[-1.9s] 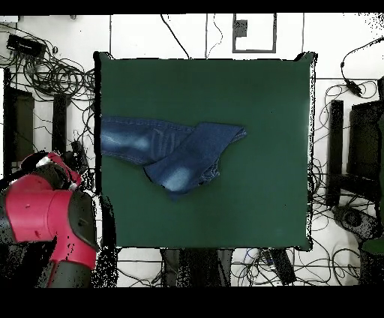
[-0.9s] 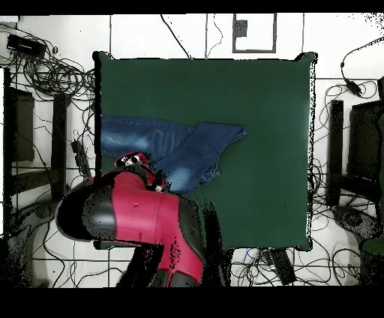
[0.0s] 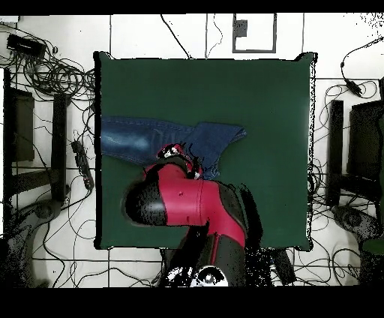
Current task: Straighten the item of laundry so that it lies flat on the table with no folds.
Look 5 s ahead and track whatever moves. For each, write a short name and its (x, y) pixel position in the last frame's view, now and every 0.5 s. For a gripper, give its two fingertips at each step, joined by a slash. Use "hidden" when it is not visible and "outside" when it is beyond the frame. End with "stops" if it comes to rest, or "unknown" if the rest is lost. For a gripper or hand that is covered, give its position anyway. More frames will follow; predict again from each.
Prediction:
gripper: (189, 144)/(199, 155) (191, 146)/(200, 155) (197, 153)/(206, 161) (209, 154)/(218, 162) (217, 144)/(225, 152) (220, 133)/(226, 142) (207, 134)/(213, 142) (192, 139)/(200, 145) (195, 149)/(195, 149) (207, 144)/(208, 144) (210, 139)/(222, 142)

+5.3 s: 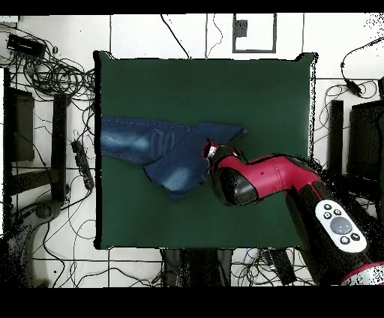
blue denim jeans: (173, 150) (173, 150) (173, 150) (173, 150) (173, 150) (172, 150) (171, 150) (171, 149) (173, 149) (177, 148) (182, 146)
gripper: (211, 139)/(222, 142) (207, 145)/(217, 149) (211, 146)/(221, 150) (223, 145)/(233, 149) (224, 146)/(232, 150) (213, 141)/(220, 146) (206, 141)/(213, 146) (209, 143)/(209, 143) (212, 143)/(212, 143) (223, 139)/(223, 139) (231, 141)/(234, 142)

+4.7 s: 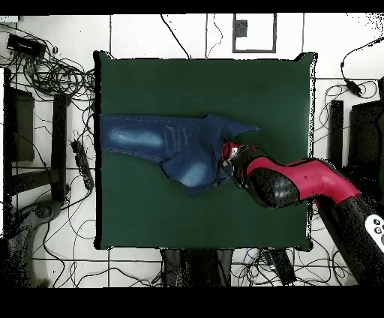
gripper: (228, 139)/(228, 139) (230, 141)/(240, 143) (236, 140)/(247, 142) (243, 130)/(253, 133) (243, 126)/(251, 129) (232, 123)/(239, 127) (227, 119)/(235, 123) (230, 116)/(238, 119) (236, 113)/(244, 116) (235, 113)/(243, 116) (230, 118)/(238, 120)

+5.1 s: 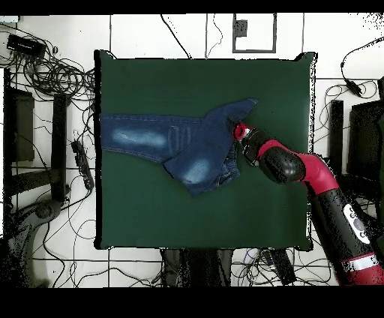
gripper: (230, 118)/(238, 120) (233, 116)/(241, 119) (244, 115)/(252, 117) (255, 114)/(262, 116) (246, 115)/(254, 116) (242, 114)/(250, 115) (242, 112)/(249, 114) (231, 111)/(238, 112) (228, 112)/(228, 112) (232, 110)/(232, 110) (221, 118)/(221, 118)

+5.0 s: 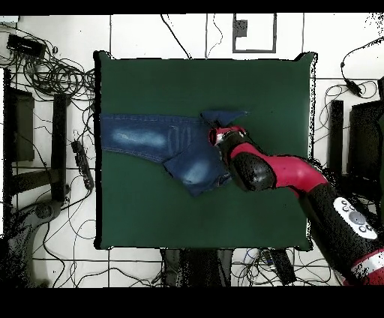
blue denim jeans: (180, 146) (178, 148) (177, 149) (176, 153) (175, 156) (174, 159) (173, 160) (170, 161) (169, 159) (167, 158) (164, 157)
gripper: (215, 121)/(215, 121) (194, 150)/(194, 150) (185, 188)/(185, 188) (161, 197)/(161, 197) (147, 200)/(147, 200) (147, 201)/(147, 201) (138, 200)/(138, 200) (117, 193)/(117, 193) (104, 176)/(104, 176) (99, 170)/(99, 170) (86, 170)/(86, 170)

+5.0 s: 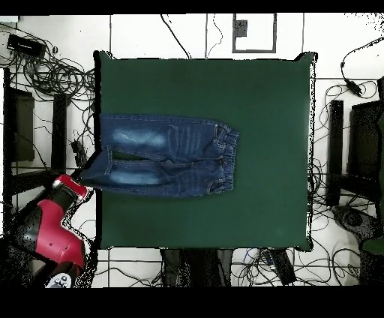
gripper: (84, 172)/(84, 172) (75, 174)/(75, 174) (68, 180)/(69, 180) (69, 181)/(81, 182) (77, 182)/(90, 182) (84, 182)/(97, 182) (72, 202)/(85, 203) (77, 215)/(90, 216) (108, 204)/(121, 207) (155, 186)/(167, 191) (207, 166)/(219, 172)

